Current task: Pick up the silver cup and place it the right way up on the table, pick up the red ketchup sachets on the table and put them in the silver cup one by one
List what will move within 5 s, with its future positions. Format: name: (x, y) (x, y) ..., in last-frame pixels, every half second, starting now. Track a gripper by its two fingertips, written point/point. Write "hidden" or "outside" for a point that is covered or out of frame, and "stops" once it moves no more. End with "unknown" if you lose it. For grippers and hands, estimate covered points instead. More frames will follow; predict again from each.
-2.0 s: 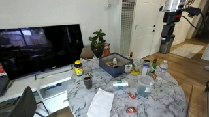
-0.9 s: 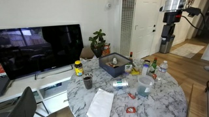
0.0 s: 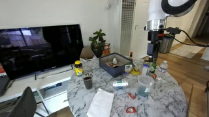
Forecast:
silver cup: (121, 84) (121, 84) (121, 84) (121, 84) (121, 84) (121, 84) (121, 84) (121, 84) (121, 84) (122, 81) (124, 81)
gripper: (156, 58)/(151, 62) (154, 59)/(150, 63) (138, 70)/(132, 74) (133, 73)/(127, 76) (132, 73)/(126, 76) (131, 77)/(123, 79) (129, 80)/(121, 80) (127, 81)/(119, 80) (125, 81)/(118, 80) (121, 79)/(118, 79) (120, 79)/(120, 79)

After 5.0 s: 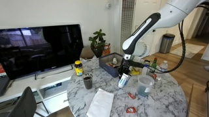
silver cup: (124, 81) (128, 78) (128, 81) (127, 82) (127, 82) (126, 82) (126, 82) hidden hidden hidden hidden
gripper: (120, 79)/(120, 79) (124, 78)/(123, 78) (123, 81)/(123, 82) (124, 82)/(123, 82) (123, 76)/(118, 78) (125, 78)/(119, 85) (125, 83)/(121, 91) (129, 99)/(131, 111) (131, 104)/(135, 115) (130, 107)/(133, 115) (129, 104)/(132, 114)

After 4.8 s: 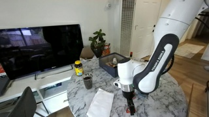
wide red ketchup sachet: (131, 110) (131, 110) (128, 106) (126, 98) (127, 77) (129, 73) (129, 74) hidden hidden hidden hidden
gripper: (129, 104)/(132, 114) (129, 106)/(131, 113) (129, 108)/(129, 109) (126, 98)/(126, 98) (128, 76)/(128, 76) (130, 73)/(130, 73) (129, 71)/(127, 74) (130, 72)/(126, 79) (135, 86)/(133, 95) (135, 91)/(133, 100) (134, 94)/(132, 102)

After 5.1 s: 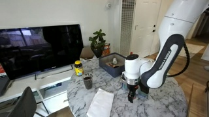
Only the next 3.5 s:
narrow red ketchup sachet: (131, 96) (131, 96) (129, 96) (128, 93) (131, 83) (129, 75) hidden hidden
gripper: (134, 95)/(132, 102) (131, 97)/(130, 101) (130, 98)/(130, 98) (129, 95)/(129, 95) (132, 84)/(132, 85) (129, 75)/(129, 75) (127, 72)/(126, 73) (129, 70)/(126, 75)

